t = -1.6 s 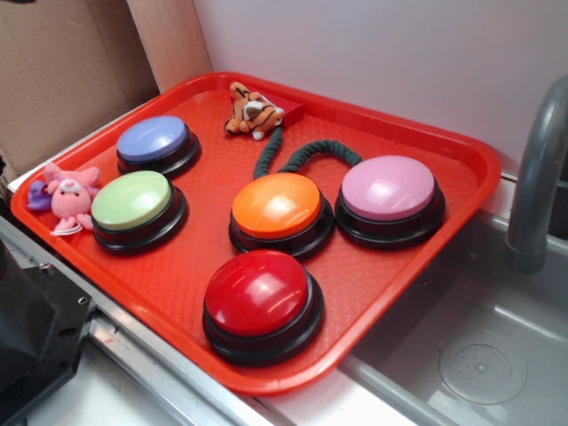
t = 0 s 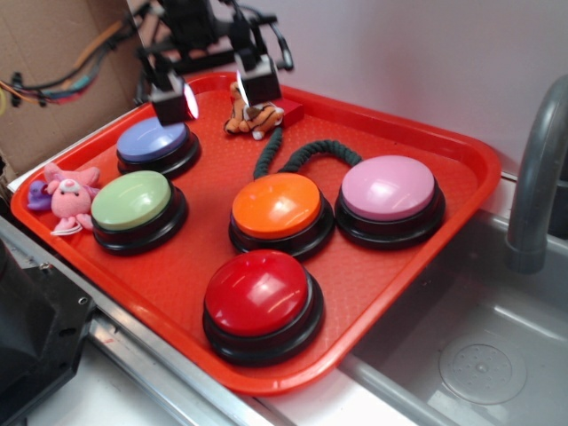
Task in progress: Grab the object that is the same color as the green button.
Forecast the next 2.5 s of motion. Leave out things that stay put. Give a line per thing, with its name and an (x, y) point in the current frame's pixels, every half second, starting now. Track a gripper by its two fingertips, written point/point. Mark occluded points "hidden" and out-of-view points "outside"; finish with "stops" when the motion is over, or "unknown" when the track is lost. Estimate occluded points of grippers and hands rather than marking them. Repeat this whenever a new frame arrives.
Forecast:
dark green rope: (299, 157) (304, 161) (308, 164) (301, 159) (294, 155) (287, 150)
robot's right gripper: (192, 123)/(259, 105) (223, 169)/(284, 151) (238, 179)/(296, 162) (255, 177)/(294, 166) (256, 175)/(278, 172) (243, 146)/(260, 146)

